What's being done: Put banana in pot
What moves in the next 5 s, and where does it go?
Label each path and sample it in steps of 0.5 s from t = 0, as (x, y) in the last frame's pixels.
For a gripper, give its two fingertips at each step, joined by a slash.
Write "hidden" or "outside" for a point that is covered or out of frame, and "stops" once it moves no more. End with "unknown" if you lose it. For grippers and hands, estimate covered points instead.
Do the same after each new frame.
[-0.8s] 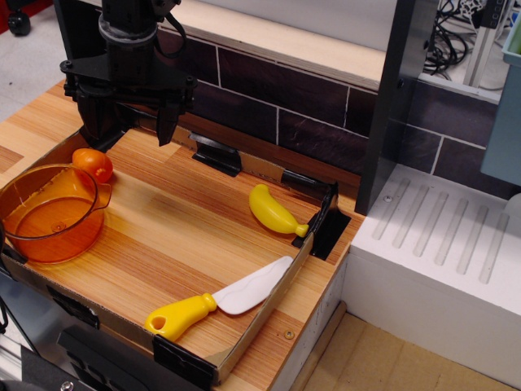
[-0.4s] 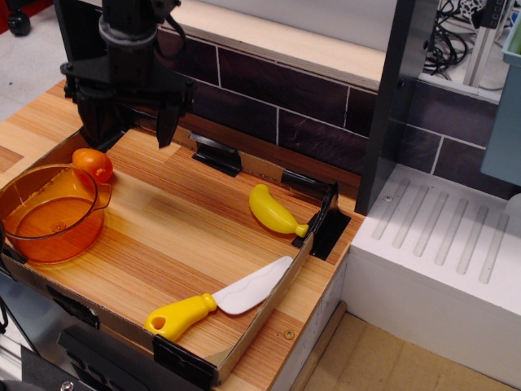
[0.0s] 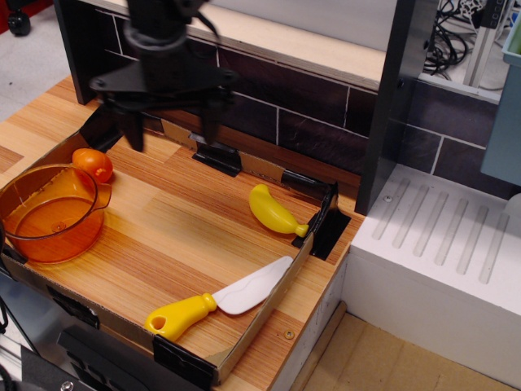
yellow toy banana: (274, 212) (274, 212) (274, 212) (274, 212) (276, 212) (271, 208) (239, 182) (134, 171) (49, 195) (50, 213) (58, 218)
black robot gripper: (138, 150)/(209, 143) (188, 175)/(250, 148) (219, 202)/(273, 174) (238, 223)/(287, 196) (254, 231)/(292, 210) (258, 223)/(285, 207) (225, 198)/(256, 182) (118, 190)/(151, 172) (27, 208)/(65, 187) (16, 199)/(71, 171) (17, 182)/(84, 147)

